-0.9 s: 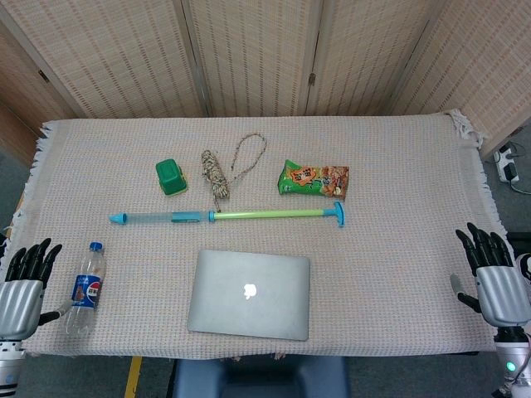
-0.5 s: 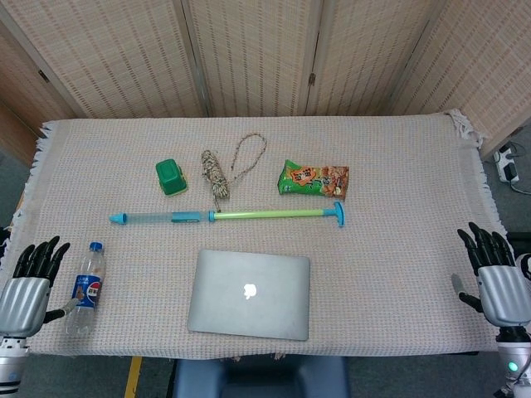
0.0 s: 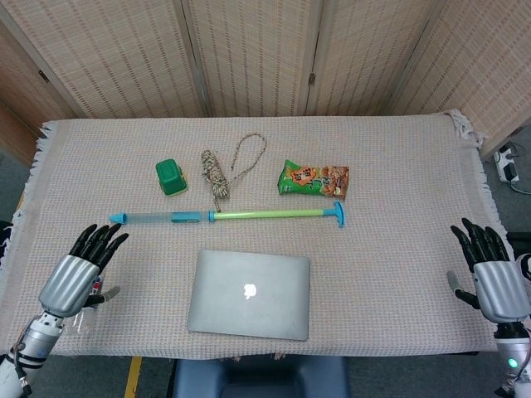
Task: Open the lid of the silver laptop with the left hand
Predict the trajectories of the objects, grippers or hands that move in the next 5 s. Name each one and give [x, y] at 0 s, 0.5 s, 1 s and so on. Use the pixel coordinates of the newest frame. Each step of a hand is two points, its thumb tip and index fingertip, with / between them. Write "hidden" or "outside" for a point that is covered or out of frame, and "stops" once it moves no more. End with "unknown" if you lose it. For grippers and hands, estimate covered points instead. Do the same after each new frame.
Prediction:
silver laptop: [250, 294] [250, 294] [250, 294] [250, 294] [250, 294] [250, 293] [251, 289] [253, 277] [252, 265] [253, 260] [254, 258]
left robot hand: [119, 288]/[128, 235] [181, 313]/[213, 271] [209, 332]/[246, 298] [235, 341]/[275, 310] [244, 339]/[283, 308] [245, 336]/[281, 303] [245, 332]/[278, 300] [248, 318]/[277, 290] [247, 286]/[268, 259] [249, 267]/[269, 238] [252, 260]/[271, 230]
right robot hand: [450, 272]/[451, 226] [443, 271]/[443, 226] [438, 273]/[437, 229] [436, 274]/[435, 229] [437, 273]/[436, 229] [438, 273]/[438, 229] [439, 275]/[438, 230] [432, 279]/[429, 235] [403, 298]/[393, 254] [367, 328]/[344, 289] [336, 329]/[306, 302]

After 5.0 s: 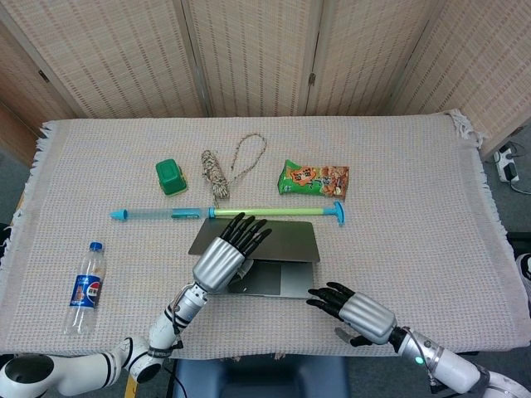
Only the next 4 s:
silver laptop: [254, 258] [255, 256] [254, 253] [253, 250] [253, 246] [252, 238] [251, 228] [251, 221] [251, 223]
left robot hand: [252, 260]/[271, 230] [253, 258]/[272, 227] [253, 257]/[273, 224] [251, 246]/[268, 212] [250, 223]/[266, 188] [244, 197]/[257, 161] [227, 179]/[234, 141] [197, 169]/[197, 131] [168, 188]/[167, 148]
right robot hand: [336, 329]/[306, 302] [299, 317]/[271, 294] [297, 315]/[270, 294] [295, 312]/[268, 291] [293, 310]/[266, 289] [291, 307]/[264, 285] [290, 304]/[264, 283] [289, 304]/[264, 283] [310, 295]/[284, 270]

